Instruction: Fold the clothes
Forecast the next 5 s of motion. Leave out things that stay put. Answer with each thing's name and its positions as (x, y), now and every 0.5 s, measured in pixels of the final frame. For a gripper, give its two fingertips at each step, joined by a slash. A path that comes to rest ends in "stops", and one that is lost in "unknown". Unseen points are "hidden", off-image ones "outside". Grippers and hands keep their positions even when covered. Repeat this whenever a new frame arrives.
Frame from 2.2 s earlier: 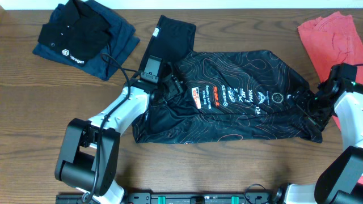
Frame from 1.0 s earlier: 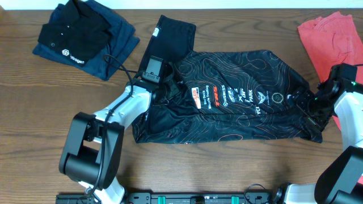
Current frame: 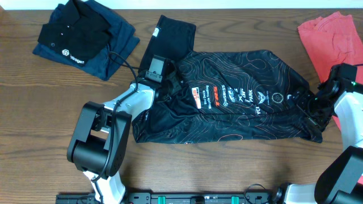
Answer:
black patterned cycling jersey: (218, 94) (218, 94) (218, 94) (218, 94) (218, 94) (218, 94) (218, 94) (216, 94) (213, 92) (207, 89) (198, 88)
robot's left gripper: (181, 84)/(182, 83) (176, 76)/(178, 75) (155, 78)/(167, 70) (150, 72)/(167, 64) (159, 108)/(167, 106) (170, 121)/(172, 120) (169, 123)/(171, 122) (157, 123)/(159, 122) (150, 120)/(152, 120) (141, 118)/(143, 118) (120, 120)/(122, 119)
robot's right gripper: (287, 104)/(306, 122) (288, 105)/(307, 123) (283, 112)/(303, 130) (273, 113)/(282, 120) (240, 113)/(246, 115) (228, 121)/(232, 122) (222, 128)/(223, 128) (226, 124)/(228, 124) (225, 117)/(229, 119) (231, 112)/(236, 114) (250, 112)/(258, 115)

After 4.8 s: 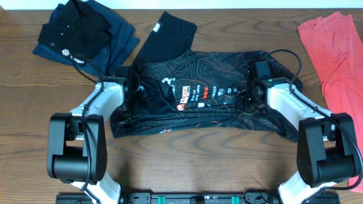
black patterned cycling jersey: (202, 88) (192, 89) stops
robot's left gripper: (131, 118)/(133, 117) (115, 120)/(116, 120) (112, 113)/(129, 105) stops
robot's right gripper: (238, 112)/(246, 114) (254, 107)/(263, 109) (219, 105)/(231, 104) (212, 110)/(223, 103) (213, 115)/(223, 107) (214, 115)/(221, 110) (213, 116)/(220, 111) (214, 116)/(219, 112) (217, 115)/(217, 115) (216, 112)/(216, 112) (223, 107)/(229, 104)

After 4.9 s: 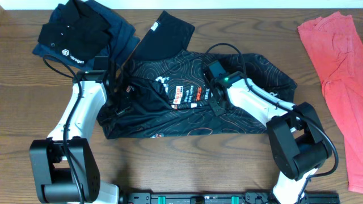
black patterned cycling jersey: (194, 88) (195, 88) (195, 88) (195, 88) (195, 88) (195, 88) (197, 89) (201, 91) (205, 92) stops
robot's left gripper: (113, 115)/(131, 106) (115, 112)/(130, 105) (148, 112)/(153, 112) (152, 117)/(156, 117) (139, 116)/(143, 115) (121, 123)/(125, 121) (120, 121)/(120, 121) (115, 122)/(115, 121) (109, 123)/(110, 122) (143, 114)/(144, 113) (157, 122)/(157, 122)
robot's right gripper: (224, 107)/(224, 107) (225, 107)/(236, 103) (215, 113)/(222, 111) (226, 132)/(229, 132) (246, 132)/(249, 132) (259, 132)/(263, 133) (264, 125)/(265, 125) (271, 124)/(272, 124) (282, 128)/(282, 128) (269, 119)/(294, 132) (282, 122)/(290, 126)

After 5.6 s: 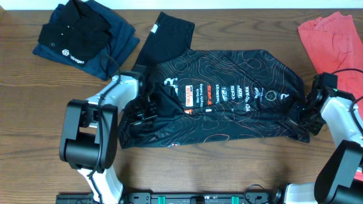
black patterned cycling jersey: (208, 93) (201, 95) (199, 96) (196, 98) stops
robot's left gripper: (154, 124)/(155, 124) (145, 124)/(146, 124) (142, 126)/(143, 125) (134, 128)/(135, 127) (134, 128)/(134, 128) (133, 128)/(134, 127) (133, 128)/(134, 128) (132, 129)/(132, 128) (124, 107)/(127, 106) (135, 63)/(158, 58) (158, 15)/(180, 15)
robot's right gripper: (294, 125)/(294, 125) (291, 133)/(291, 133) (294, 137)/(294, 137) (295, 136)/(295, 136) (282, 128)/(282, 128) (279, 132)/(279, 132) (286, 132)/(286, 132) (291, 132)/(291, 132) (297, 129)/(298, 129) (277, 106)/(299, 121) (265, 106)/(288, 118)

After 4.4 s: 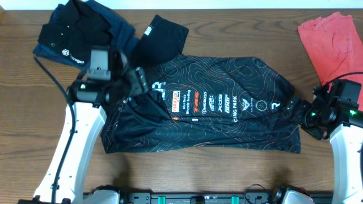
robot's left gripper: (130, 80)/(152, 74) (153, 13)/(177, 12) (166, 21)/(186, 23) (178, 28)/(197, 34) (175, 25)/(194, 31) (175, 31)/(193, 35) (178, 32)/(184, 33) (178, 32)/(181, 33) stops
robot's right gripper: (281, 107)/(302, 123) (265, 106)/(288, 118) (267, 111)/(291, 123) (268, 112)/(292, 124) (269, 113)/(292, 125) (270, 113)/(292, 125) (275, 107)/(296, 117) (289, 81)/(309, 92) (283, 71)/(301, 80) (279, 70)/(296, 77) (275, 74)/(290, 80)

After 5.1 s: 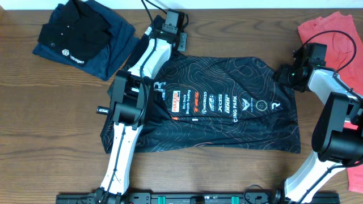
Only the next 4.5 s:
black patterned cycling jersey: (195, 99) (195, 99) (195, 100) (195, 104) (196, 111) (197, 117) stops
robot's left gripper: (178, 35)/(179, 35) (178, 36)/(178, 37) (174, 30)/(174, 30) (166, 44)/(167, 44) (156, 74)/(156, 74) (148, 91)/(154, 92) (147, 86)/(166, 89) (152, 79)/(173, 82) (152, 76)/(173, 81) (156, 84)/(174, 89)
robot's right gripper: (276, 75)/(288, 80) (281, 79)/(281, 79) (283, 78)/(283, 78) (284, 82)/(284, 82) (281, 94)/(281, 94) (281, 107)/(282, 107) (269, 102)/(292, 116) stops

